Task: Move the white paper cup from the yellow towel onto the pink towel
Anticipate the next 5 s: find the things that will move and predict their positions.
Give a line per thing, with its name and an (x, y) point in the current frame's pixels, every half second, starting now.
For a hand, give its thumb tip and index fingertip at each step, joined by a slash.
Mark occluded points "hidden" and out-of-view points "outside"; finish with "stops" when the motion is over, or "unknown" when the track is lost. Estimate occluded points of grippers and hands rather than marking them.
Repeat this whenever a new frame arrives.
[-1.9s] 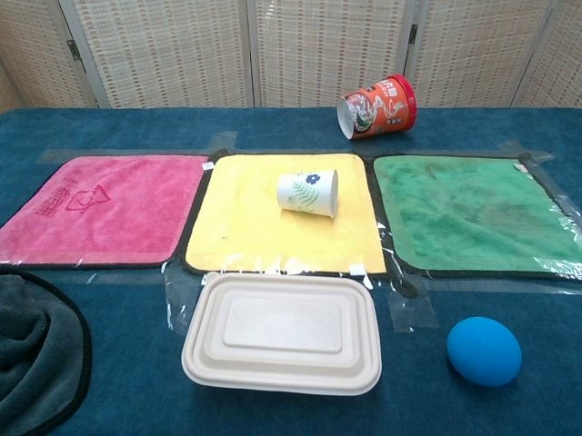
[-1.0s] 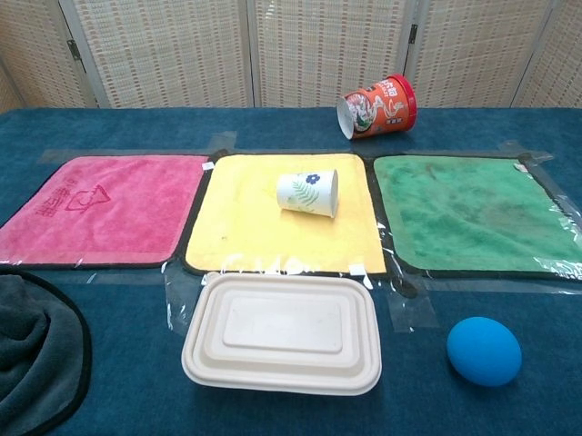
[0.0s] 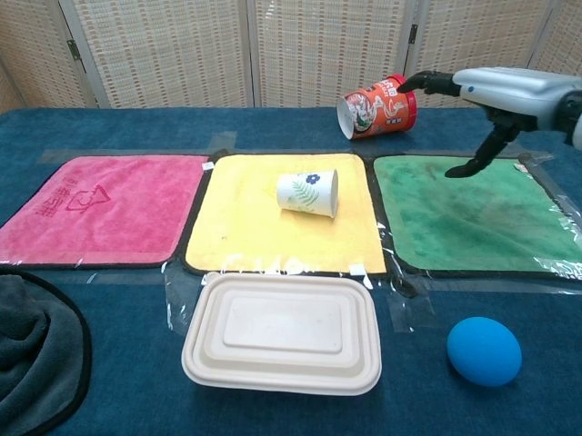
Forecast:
white paper cup: (308, 193) (308, 193) (305, 193) (281, 198) (260, 203) (260, 203) (243, 199) (244, 203) (258, 211) (266, 214) (266, 214)
left robot hand: outside outside outside outside outside outside outside outside outside (18, 105)/(68, 98) (147, 116)/(215, 116)
right robot hand: (447, 174)/(398, 90) (385, 183)/(339, 110) (329, 183)/(281, 113) (272, 164)/(224, 86) (267, 157)/(220, 78) (308, 181)/(261, 113) (275, 190)/(227, 124) (278, 167)/(228, 95) (352, 136)/(301, 53) (528, 115)/(476, 13) outside

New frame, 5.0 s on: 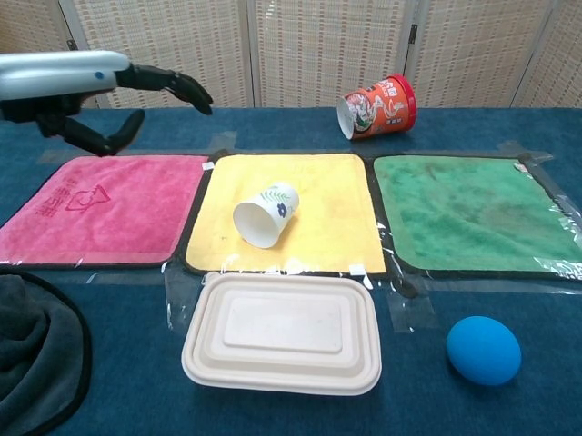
white paper cup: (266, 214) (266, 214) (266, 214) (263, 214) (247, 214) (199, 208) (177, 201) (180, 203) (172, 205) (131, 206) (122, 207)
left robot hand: (140, 113)/(209, 112) (252, 159)/(305, 176) (276, 181)/(313, 202) (278, 198)/(305, 220) (259, 201)/(277, 225) (194, 167)/(210, 193) (168, 129)/(192, 160) (200, 170)/(227, 191) (178, 197)/(198, 217) (142, 185)/(161, 205) (134, 173)/(157, 194)

